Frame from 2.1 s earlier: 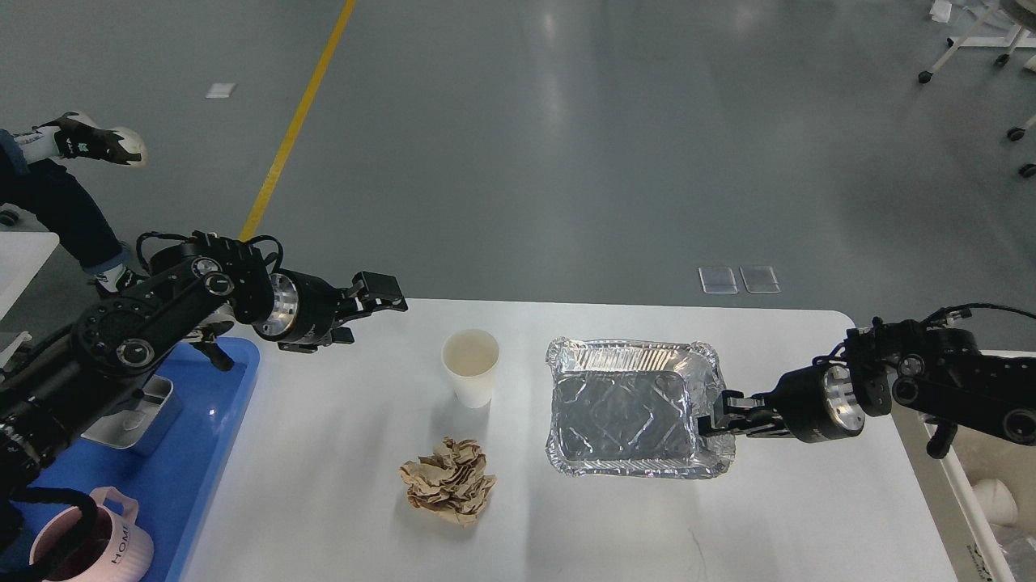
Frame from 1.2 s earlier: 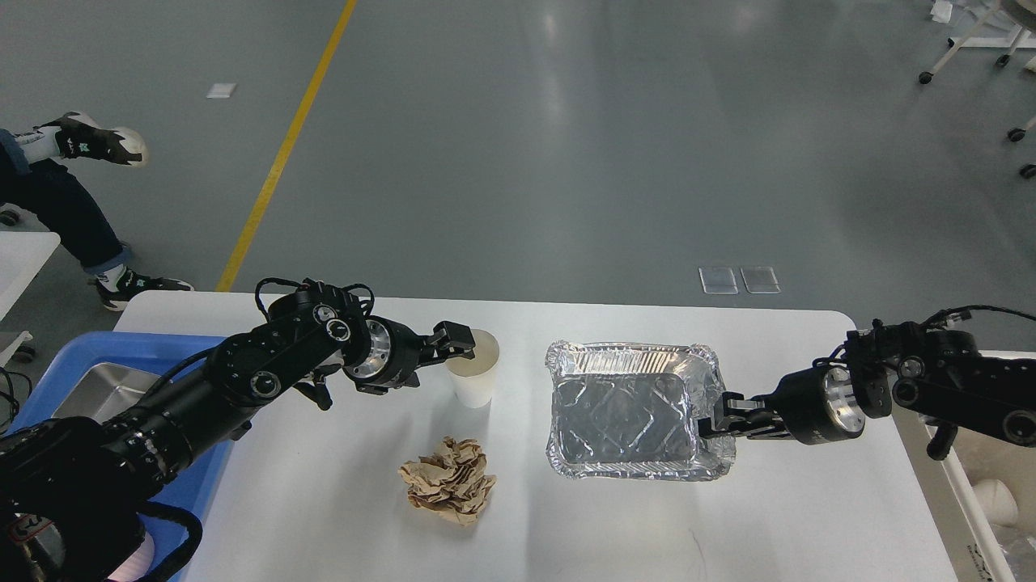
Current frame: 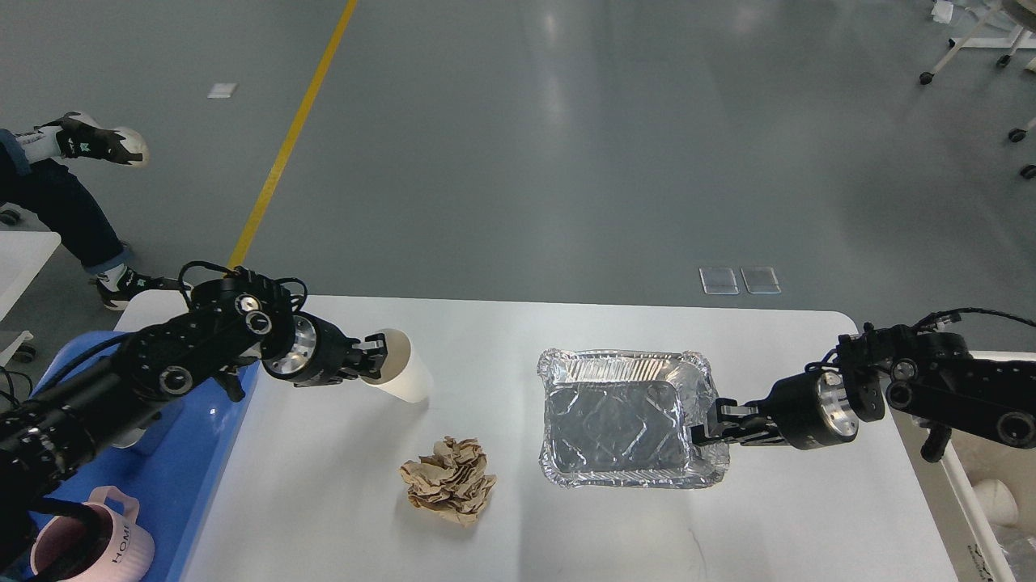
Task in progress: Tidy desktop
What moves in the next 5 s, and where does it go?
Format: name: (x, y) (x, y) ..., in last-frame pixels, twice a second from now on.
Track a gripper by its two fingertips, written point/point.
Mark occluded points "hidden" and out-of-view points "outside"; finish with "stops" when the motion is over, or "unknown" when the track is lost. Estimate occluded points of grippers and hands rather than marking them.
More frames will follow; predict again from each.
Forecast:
white paper cup: (397, 365) (337, 228) (479, 179) (587, 264) (616, 329) (601, 363) (602, 378) (606, 381) (610, 381) stops
aluminum foil tray: (631, 417) (574, 410) (552, 406) (555, 403) (558, 401) (556, 400) (558, 399) (559, 400) (563, 399) stops
robot's left gripper: (356, 362)/(355, 363) (281, 256)/(279, 258) (453, 165)/(449, 166) (571, 271)/(567, 272) (599, 328)/(593, 327) (570, 349)/(560, 348) (605, 343)/(537, 339) (597, 303)/(528, 307) (593, 216)/(538, 247) (480, 221)/(460, 259) (395, 256)/(377, 294)
robot's right gripper: (685, 434)/(685, 434) (629, 434)/(629, 434) (609, 430)/(609, 430) (613, 424)/(613, 424) (614, 425)/(614, 425) (612, 423)/(612, 423) (613, 423)/(613, 423) (615, 422)/(615, 422) (622, 421)/(622, 421) stops

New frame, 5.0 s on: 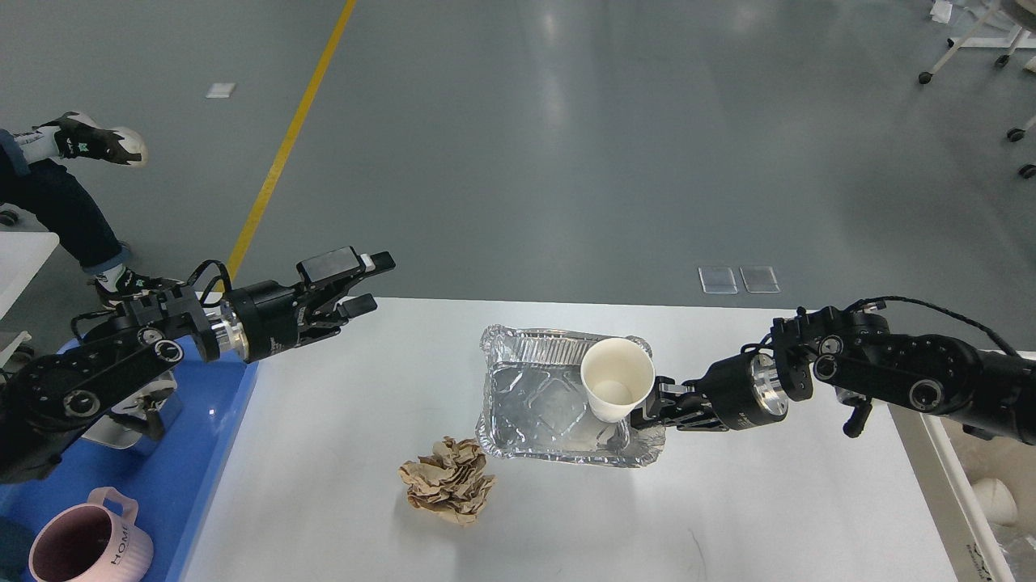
white paper cup: (617, 380) (617, 377) (618, 375) (621, 377) (624, 380) (630, 383) (634, 382) (639, 382) (618, 390) (618, 411) (622, 421)
aluminum foil tray: (570, 396) (570, 393) (571, 391) (574, 391) (579, 390) (582, 391) (587, 390) (592, 390) (571, 394) stops
crumpled brown paper: (448, 480) (448, 480) (448, 480) (448, 480) (448, 480) (448, 480) (422, 480) (389, 437) (246, 328) (272, 81) (396, 188)
robot's left gripper: (394, 257)/(376, 295) (229, 337)/(189, 366) (31, 336)/outside (279, 377)/(227, 385) (426, 434)/(374, 430) (463, 462)/(411, 456) (406, 467)/(406, 467) (391, 437)/(391, 437) (225, 310)/(225, 310) (298, 67)/(298, 67) (527, 202)/(527, 202)
robot's right gripper: (627, 419)/(627, 419) (626, 416)/(626, 416) (628, 414)/(628, 414) (631, 415)/(631, 415) (637, 413)/(637, 413) (639, 416)/(639, 416) (644, 414)/(644, 414) (649, 412)/(649, 412) (628, 417)/(628, 417) stops

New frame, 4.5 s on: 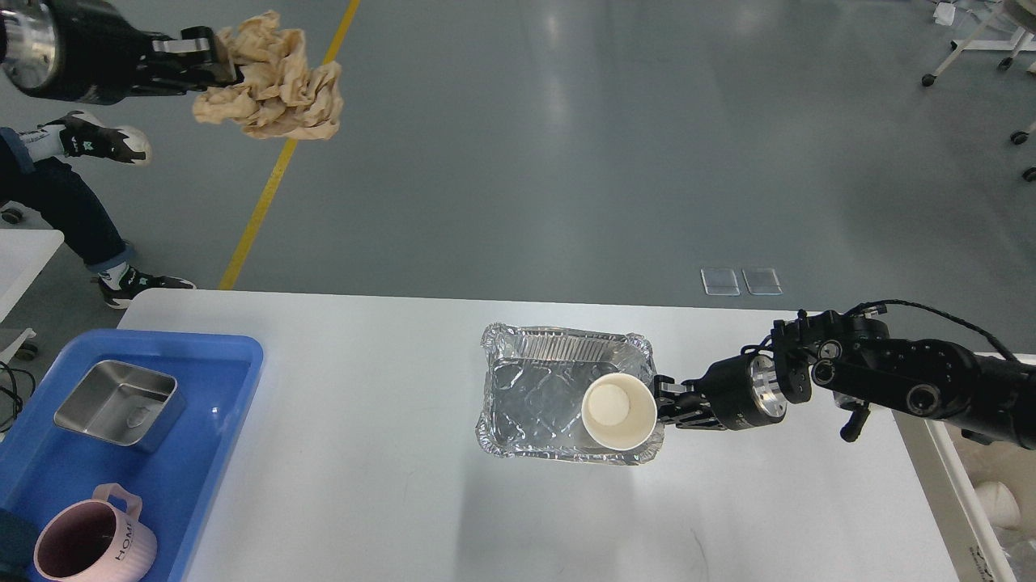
white paper cup: (618, 411) (622, 421) (625, 431) (624, 432) (624, 425) (649, 405) (712, 357) (816, 327) (976, 337) hidden hidden
aluminum foil tray: (570, 394) (571, 397) (573, 399) (573, 400) (578, 395) (609, 374) (684, 320) (803, 287) (970, 292) (1027, 349) hidden
crumpled brown paper: (272, 81) (396, 189) (520, 296) (550, 369) (554, 381) (584, 358) (655, 302) (773, 267) (954, 271) (1021, 338) hidden
robot's left gripper: (298, 68)/(298, 68) (527, 202)/(527, 202) (553, 295)/(552, 295) (570, 330)/(515, 317) (584, 326)/(521, 336) (514, 29)/(540, 118) (414, 159)/(466, 201) (386, 205)/(436, 243) (390, 185)/(441, 228) (399, 203)/(446, 249) (399, 210)/(444, 257)
robot's right gripper: (627, 416)/(627, 416) (629, 422)/(629, 422) (630, 422)/(630, 422) (633, 414)/(633, 414) (639, 409)/(639, 409) (650, 402)/(650, 402) (703, 362)/(703, 362) (853, 348)/(853, 348) (1003, 374)/(1003, 374) outside outside

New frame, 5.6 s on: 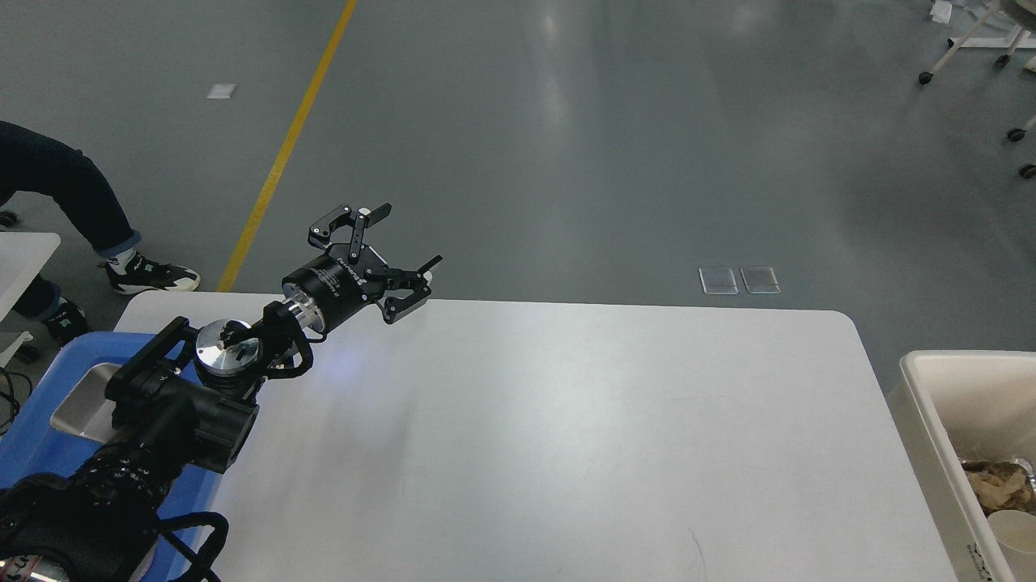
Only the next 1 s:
aluminum foil tray: (1012, 498) (1014, 519) hidden
crumpled brown paper: (995, 485) (1001, 509) hidden
robot's left gripper: (398, 209)/(443, 257) (380, 197)/(424, 247) (397, 204)/(442, 253)
robot's right gripper: outside outside (825, 175)/(769, 218)

